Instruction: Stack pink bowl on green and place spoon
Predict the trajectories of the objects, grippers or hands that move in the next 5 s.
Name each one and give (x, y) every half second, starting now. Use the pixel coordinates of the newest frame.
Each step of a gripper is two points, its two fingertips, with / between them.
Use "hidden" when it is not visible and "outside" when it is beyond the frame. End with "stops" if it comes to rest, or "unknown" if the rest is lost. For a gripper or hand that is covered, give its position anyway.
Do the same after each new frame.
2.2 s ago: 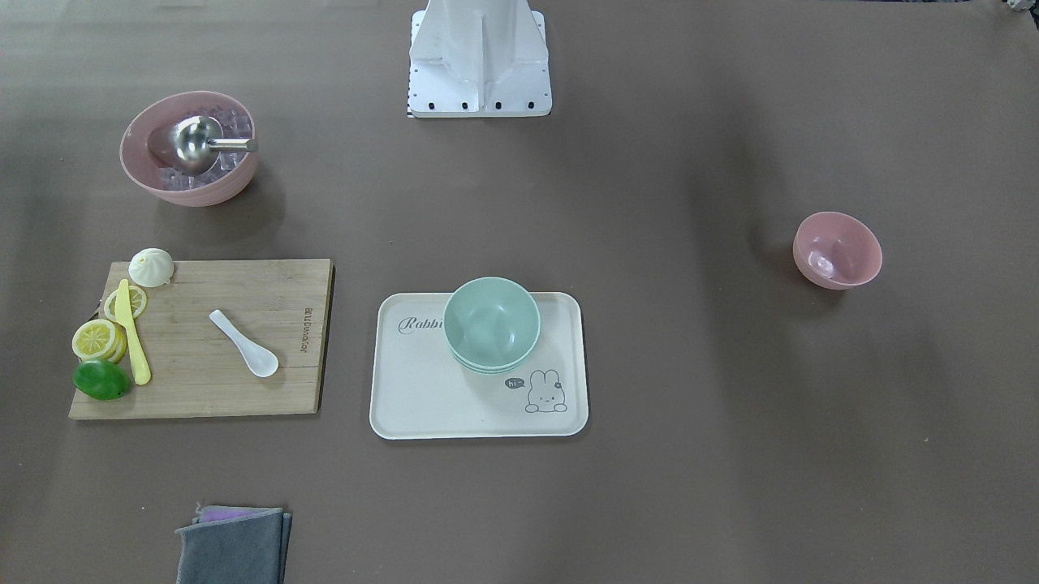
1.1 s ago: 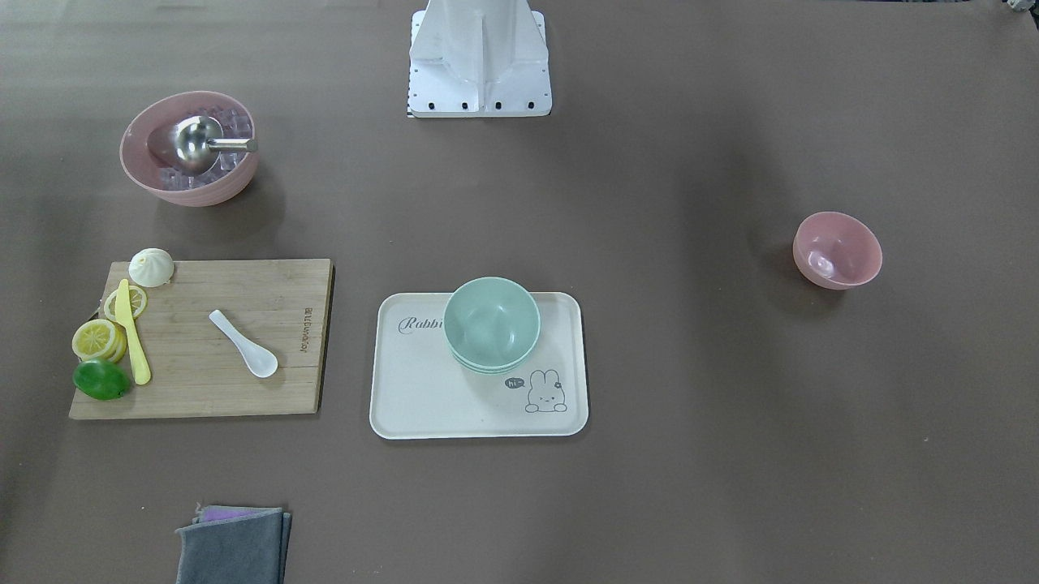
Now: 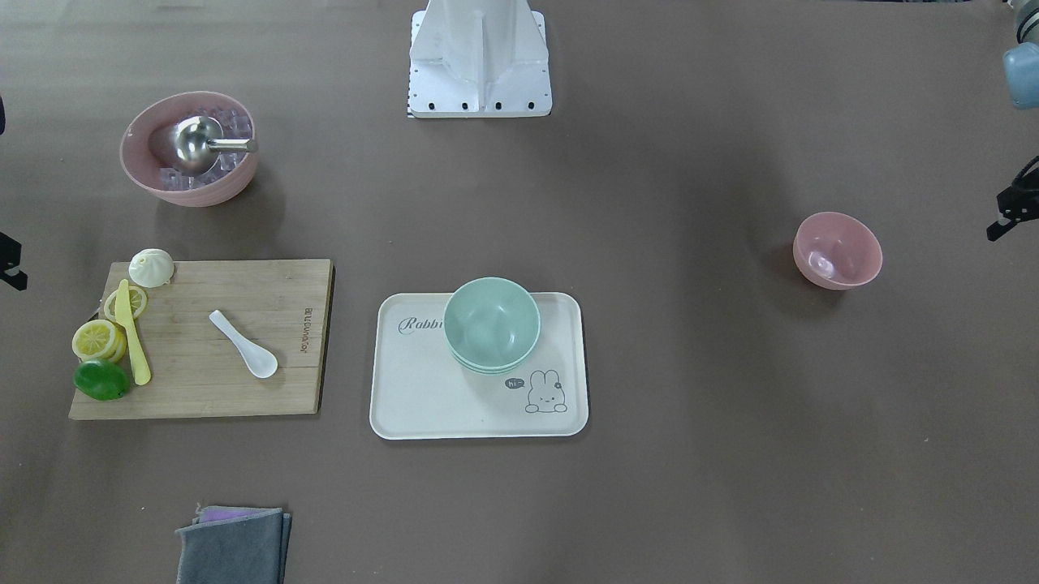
small pink bowl: (838, 250) (838, 250) (838, 250) (838, 250) (838, 250) (836, 251) (834, 252) (831, 253) (793, 251) (753, 249) (672, 265)
robot's left gripper: outside/(993, 238) (983, 266)/(926, 245) (945, 277)/(894, 259) (910, 284)/(874, 270) (894, 280)/(877, 273) (886, 275)/(869, 267) (881, 274)/(866, 267) (872, 270)/(870, 269) (851, 259)/(850, 259) (808, 259)/(806, 258) (685, 251)/(683, 250)
robot's right gripper: (28, 285)/outside (107, 287)/(36, 305) (131, 288)/(62, 306) stops

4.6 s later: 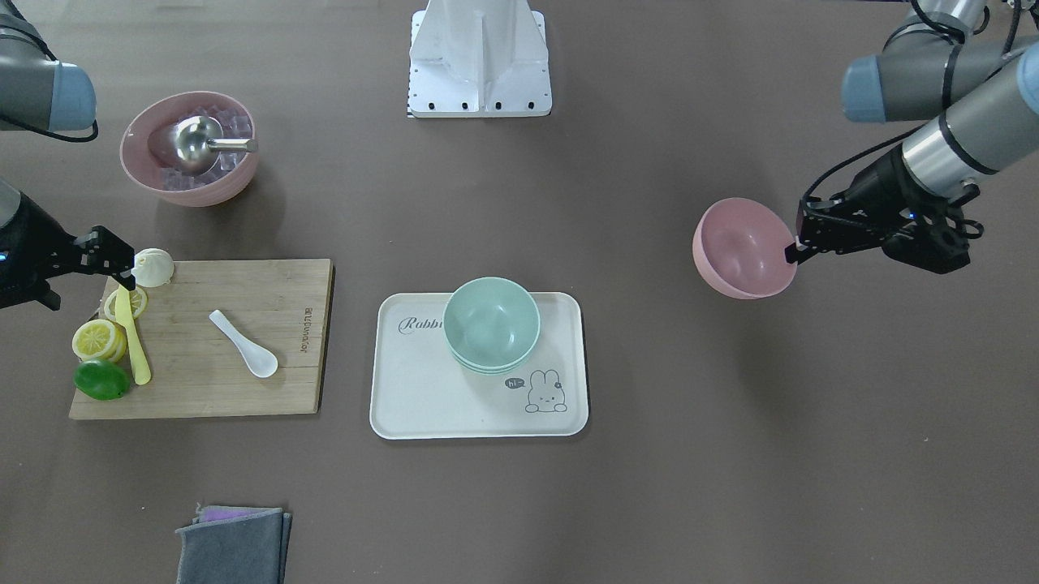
small pink bowl: (745, 248) (654, 269) (563, 290) (497, 306) (494, 310) (491, 314) stops
robot's left gripper: (790, 259)/(788, 258) (655, 250)/(653, 250) (556, 279)/(554, 279) (546, 303)/(544, 303) (540, 307)/(538, 307) (537, 309)/(536, 309) (535, 312)/(531, 312) (552, 321)/(514, 318) (586, 314)/(524, 308) (754, 292)/(697, 280) (983, 274)/(925, 251)
robot's right gripper: (133, 289)/(64, 306) (136, 290)/(66, 307) (136, 290)/(67, 308) (136, 291)/(67, 308) (136, 291)/(67, 309) (136, 291)/(67, 309) (136, 291)/(67, 309) (137, 291)/(68, 309) (146, 293)/(77, 312) (188, 302)/(119, 325) (239, 301)/(176, 333)

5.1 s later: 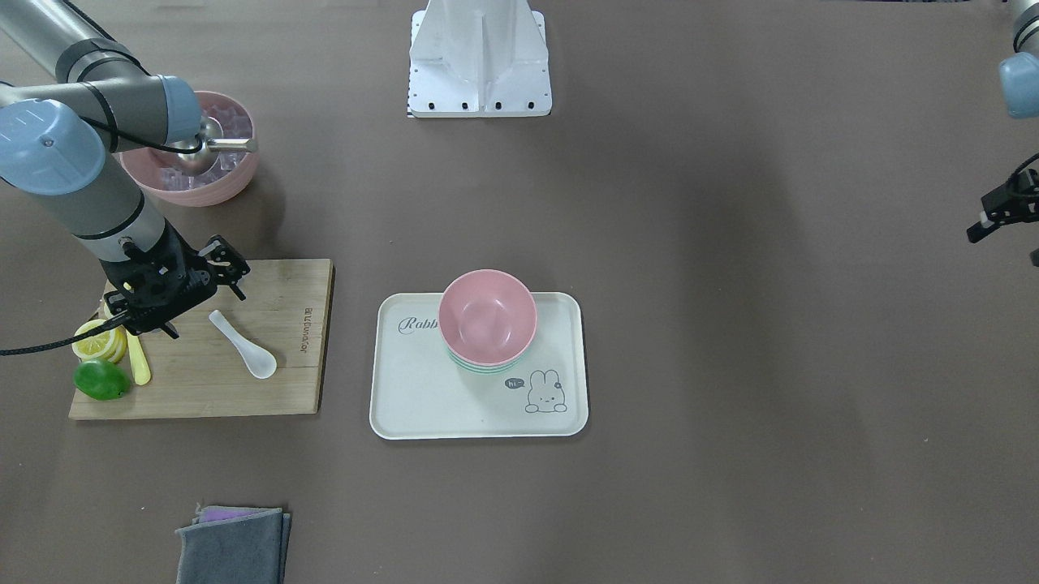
white soup spoon: (247, 346) (247, 346) (247, 346) (247, 351) (275, 355) (312, 359) (349, 363) (395, 347) (443, 325) (488, 305) (484, 307)
robot's left gripper: (1027, 263)/(968, 241) outside/(1029, 217) outside/(1032, 216) outside/(1033, 216) outside/(1032, 216) outside outside outside stops
robot's right gripper: (241, 302)/(180, 336) (245, 305)/(191, 340) (242, 321)/(211, 342) (236, 331)/(225, 338) (235, 335)/(225, 342) (264, 341)/(251, 348) (331, 333)/(317, 337) (439, 307)/(425, 309) (498, 286)/(485, 288) (486, 278)/(473, 279) (491, 281)/(458, 285)

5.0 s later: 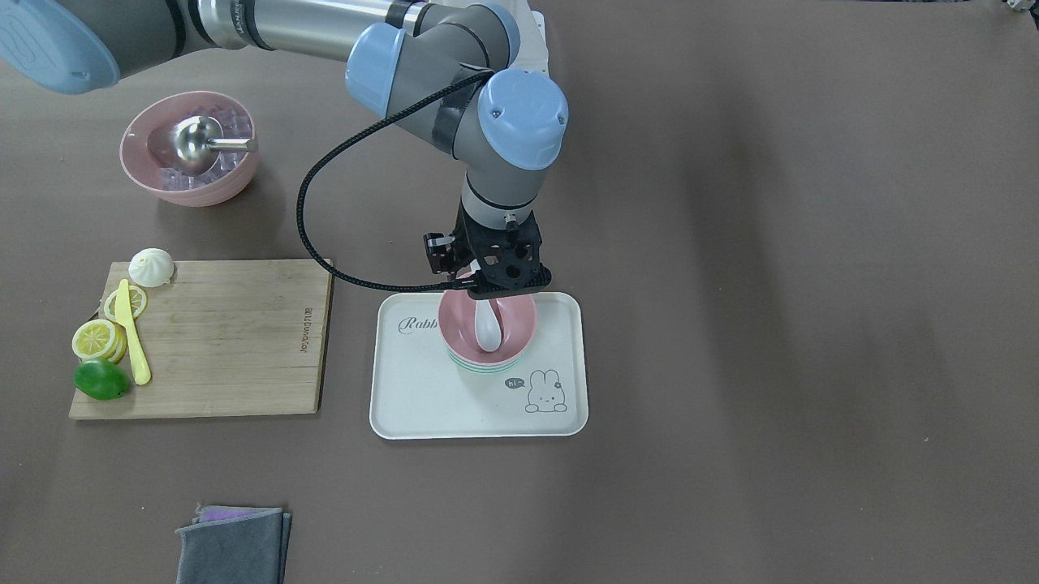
robot's right gripper: (492, 281)/(458, 285) (484, 299)/(415, 304) (278, 390)/(194, 397) outside outside outside outside outside outside stops

